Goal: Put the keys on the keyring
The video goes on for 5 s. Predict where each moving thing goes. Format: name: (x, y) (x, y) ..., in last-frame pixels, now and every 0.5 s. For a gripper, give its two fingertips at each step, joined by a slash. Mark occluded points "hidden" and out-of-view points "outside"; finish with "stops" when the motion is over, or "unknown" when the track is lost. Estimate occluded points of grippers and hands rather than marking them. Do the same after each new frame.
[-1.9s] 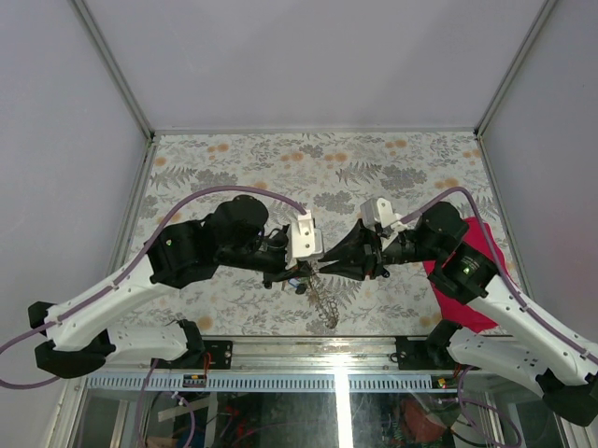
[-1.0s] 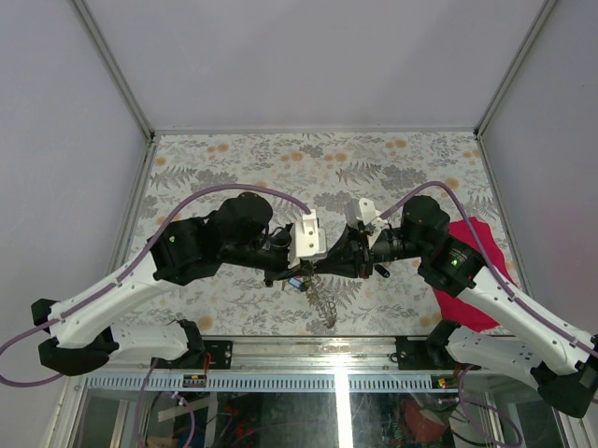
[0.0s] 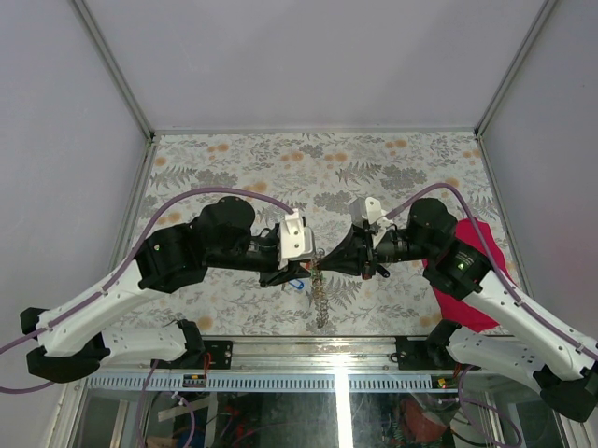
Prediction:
large metal keyring with clips: (319, 287) (318, 288) (320, 286) (322, 279) (322, 273) (323, 273) (322, 273) (317, 277) (312, 281) (309, 284) (306, 287)
key with green tag: (316, 283) (316, 283) (317, 281) (322, 273) (326, 266) (326, 267) (315, 268) (311, 272) (307, 275) (305, 279) (303, 282)
key with red tag: (310, 265) (312, 264) (315, 262) (317, 256) (319, 251) (319, 250) hidden hidden hidden hidden hidden
robot's left gripper: (311, 264)/(312, 274) (313, 268)/(313, 271) (316, 267)/(316, 267) (316, 262)/(316, 262) (316, 251)/(317, 258) (315, 243)/(318, 254) (320, 243)/(322, 250) (324, 250)/(324, 250) (318, 259)/(318, 259) (305, 265)/(305, 266) (306, 265)/(306, 265)
robot's right gripper: (317, 265)/(317, 265) (318, 265)/(318, 265) (319, 262)/(319, 262) (320, 251)/(320, 251) (322, 239)/(322, 239) (322, 242)/(322, 242) (320, 244)/(320, 244) (320, 245)/(320, 244) (328, 258)/(329, 242) (318, 264)/(318, 248) (308, 263)/(307, 251)

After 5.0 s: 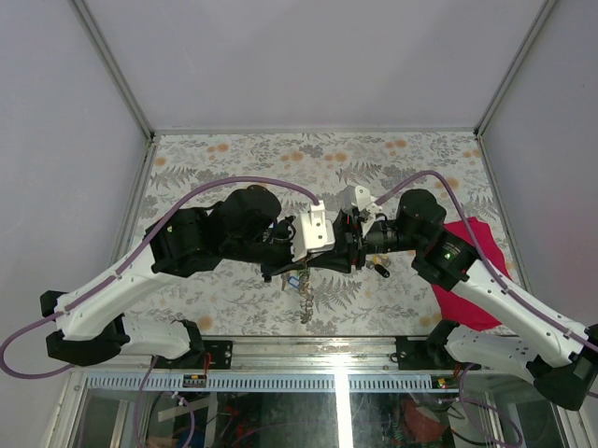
large metal keyring with clips: (306, 287) (306, 287) (305, 286) (303, 282) (306, 284) (309, 286) (314, 287) (315, 277) (319, 268) (316, 273) (322, 273)
key with green tag: (303, 283) (304, 282) (301, 279) (307, 278) (310, 278) (310, 281) (318, 282) (319, 273) (329, 266) (322, 269) (315, 270)
key with red tag: hidden hidden hidden (303, 259) (306, 261) (307, 262) (311, 264) (310, 250) (317, 246) (317, 247) hidden
robot's left gripper: (306, 265)/(306, 265) (306, 263)/(306, 263) (303, 261)/(303, 261) (302, 256)/(303, 262) (303, 253)/(305, 264) (306, 259)/(307, 268) (309, 266)/(309, 266) (311, 258)/(311, 258) (315, 245)/(316, 250) (306, 233)/(309, 245) (318, 246)/(320, 253)
robot's right gripper: (307, 263)/(306, 252) (306, 261)/(306, 257) (305, 258)/(305, 258) (306, 255)/(306, 255) (311, 257)/(311, 257) (312, 261)/(312, 261) (318, 260)/(318, 260) (319, 248)/(319, 248) (322, 236)/(322, 236) (319, 243)/(319, 243) (319, 243)/(319, 243)

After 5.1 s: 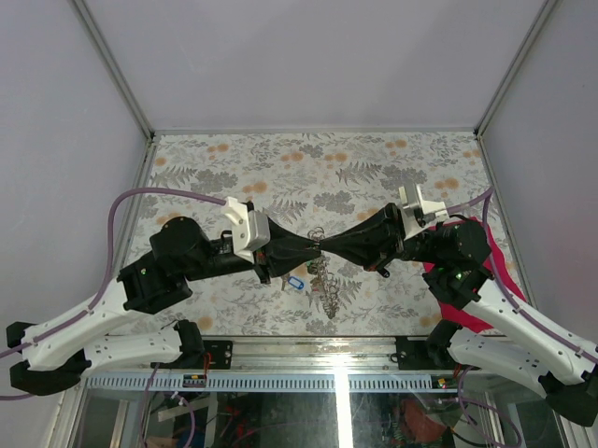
large metal keyring with clips: (323, 273) (323, 272) (321, 276) (318, 283) (318, 284) (317, 285) (318, 287) (319, 288) (321, 285) (322, 278) (323, 272)
key with green tag: (313, 270) (312, 268) (308, 270) (301, 277) (300, 278) (303, 279) (309, 280) (314, 282) (321, 278) (326, 272) (323, 265)
key with red tag: hidden hidden hidden hidden hidden hidden hidden (317, 264) (318, 261) (320, 255) (320, 251)
robot's left gripper: (321, 246)/(322, 252) (321, 250)/(322, 250) (314, 253)/(314, 254) (309, 260)/(309, 261) (308, 260)/(308, 260) (299, 253)/(301, 264) (305, 250)/(307, 264) (312, 259)/(313, 270) (315, 266)/(315, 266) (320, 262)/(320, 262) (319, 261)/(319, 263)
robot's right gripper: (320, 242)/(320, 242) (322, 249)/(321, 239) (322, 258)/(322, 244) (313, 260)/(313, 248) (310, 258)/(310, 258) (313, 258)/(313, 258) (315, 263)/(315, 263) (321, 263)/(321, 263) (321, 262)/(321, 262) (323, 253)/(323, 253) (328, 239)/(328, 239)

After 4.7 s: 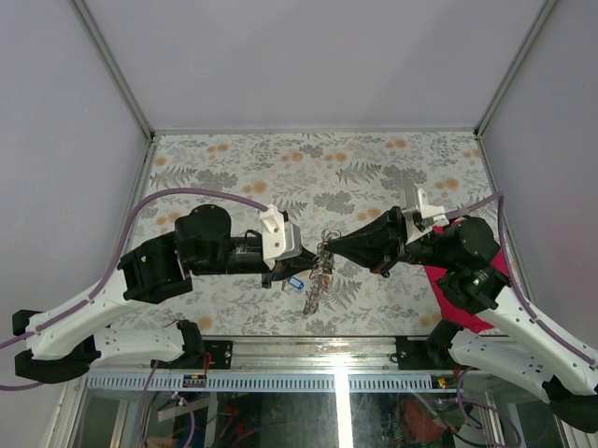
large metal keyring with clips: (320, 272) (326, 272) (333, 278) (334, 286) (339, 289) (346, 272) (342, 265) (337, 269) (332, 274) (334, 274) (343, 271)
key with green tag: (327, 268) (320, 263) (321, 271) (319, 282) (325, 283) (337, 265) (345, 265) (344, 271) (343, 276) (341, 275) (339, 267)
key with red tag: (321, 252) (319, 250) (317, 253) (315, 268) (316, 269) (331, 248) (346, 245) (346, 250) (345, 256) (341, 256) (334, 251)
robot's left gripper: (321, 262)/(322, 265) (312, 253)/(314, 259) (318, 246)/(320, 258) (318, 248)/(322, 264) (313, 239)/(320, 257) (311, 228)/(326, 258) (313, 242)/(327, 274) (311, 249)/(326, 277) (294, 241)/(311, 270) (300, 243)/(317, 270) (321, 254)/(333, 277)
robot's right gripper: (326, 244)/(326, 244) (328, 242)/(328, 242) (331, 252)/(331, 252) (331, 258)/(331, 258) (337, 262)/(337, 262) (345, 247)/(345, 247) (345, 239)/(345, 239) (344, 238)/(344, 238) (343, 245)/(343, 245) (344, 250)/(344, 250) (346, 242)/(346, 242)

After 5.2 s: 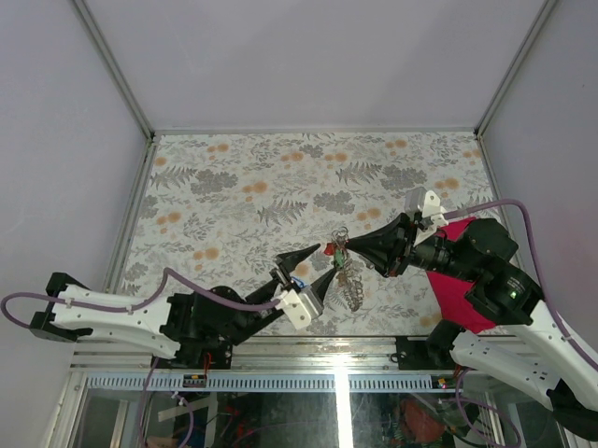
large metal keyring with clips: (347, 269) (340, 266) (341, 266) (345, 268) (344, 267) (344, 268) (343, 267) (343, 267) (342, 269) (337, 284) (333, 290)
key with green tag: (338, 263) (339, 262) (338, 260) (336, 259) (336, 259) (336, 260) hidden hidden (332, 261) (319, 292) (324, 289)
key with red tag: (331, 249) (337, 242) (335, 241) (330, 247) (329, 244) (330, 245) (329, 245) (329, 244) (324, 250) (304, 277) hidden
robot's left gripper: (325, 250)/(338, 271) (324, 243)/(337, 260) (328, 247)/(338, 260) (332, 249)/(341, 262) (336, 251)/(346, 266) (340, 252)/(344, 258) (342, 254)/(344, 256) (344, 253)/(345, 255) (344, 254)/(344, 255) (332, 266)/(332, 266) (332, 277)/(332, 277)
robot's right gripper: (346, 242)/(346, 242) (345, 240)/(345, 240) (345, 239)/(345, 239) (345, 239)/(345, 239) (345, 239)/(345, 239) (345, 239)/(345, 239) (344, 239)/(344, 239) (344, 240)/(344, 240) (344, 240)/(344, 240) (349, 247)/(350, 241) (341, 266)/(341, 260)

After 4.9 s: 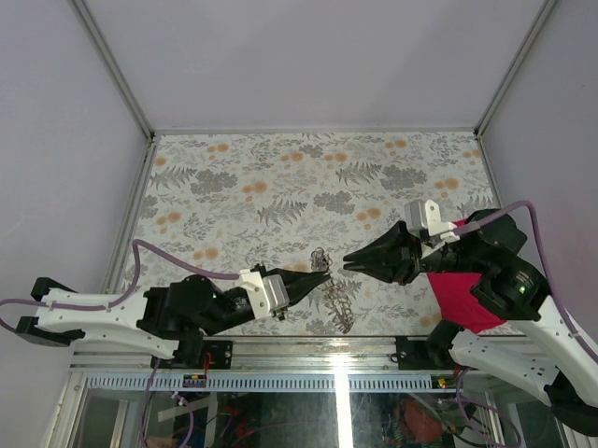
large metal keyring with clips: (333, 290) (334, 289) (335, 292) (335, 294) (337, 290) (332, 278) (328, 276) (326, 275) (330, 276) (329, 277) (321, 273)
key with green tag: (324, 288) (325, 290) (324, 293) (321, 298) (323, 292) (326, 278) (335, 276) (333, 272) (325, 275) (328, 277) (335, 274)
key with red tag: hidden (332, 273) hidden hidden hidden (330, 255) (332, 255) (333, 255) (332, 255) stops
robot's left gripper: (332, 277)/(332, 277) (335, 275)/(335, 275) (336, 278)/(336, 278) (337, 279)/(337, 279) (335, 272)/(335, 272) (329, 249)/(332, 255) (331, 253)/(331, 253) (334, 253)/(334, 253) (333, 255)/(333, 255) (321, 249)/(324, 257) (310, 249)/(312, 258)
robot's right gripper: (342, 263)/(342, 257) (336, 273)/(335, 266) (335, 274)/(334, 266) (334, 274)/(333, 268) (333, 269)/(333, 269) (332, 256)/(332, 256) (334, 255)/(334, 255) (335, 258)/(335, 251) (332, 256)/(332, 252) (334, 254)/(334, 254) (328, 252)/(328, 252)

